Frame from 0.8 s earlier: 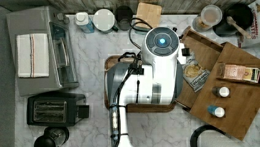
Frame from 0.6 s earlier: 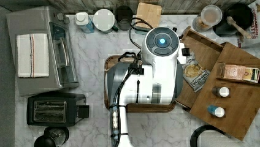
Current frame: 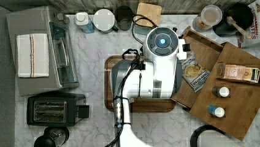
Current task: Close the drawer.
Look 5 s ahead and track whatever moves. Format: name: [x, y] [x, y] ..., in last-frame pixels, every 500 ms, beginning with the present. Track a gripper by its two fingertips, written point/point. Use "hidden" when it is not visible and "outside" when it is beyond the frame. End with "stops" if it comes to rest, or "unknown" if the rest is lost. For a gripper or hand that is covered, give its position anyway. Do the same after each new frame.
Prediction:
wooden drawer with black handle: [191, 69] [191, 69] [191, 69] [191, 69] [191, 69] [191, 69] [194, 71] [201, 75] [210, 80] [221, 86] [225, 87]
bag of potato chips: [193, 72] [193, 72] [193, 72] [193, 72] [193, 72] [193, 72] [195, 73] [200, 76] hidden hidden hidden
gripper: [155, 62]/[152, 59] [154, 56]/[151, 54] [152, 56]/[150, 54] [151, 52]/[148, 50] [146, 52]/[143, 50] [147, 54]/[144, 53] [159, 54]/[156, 53] [169, 57]/[166, 56] [178, 61]/[175, 60] [191, 67]/[188, 66] [197, 70]/[194, 69]

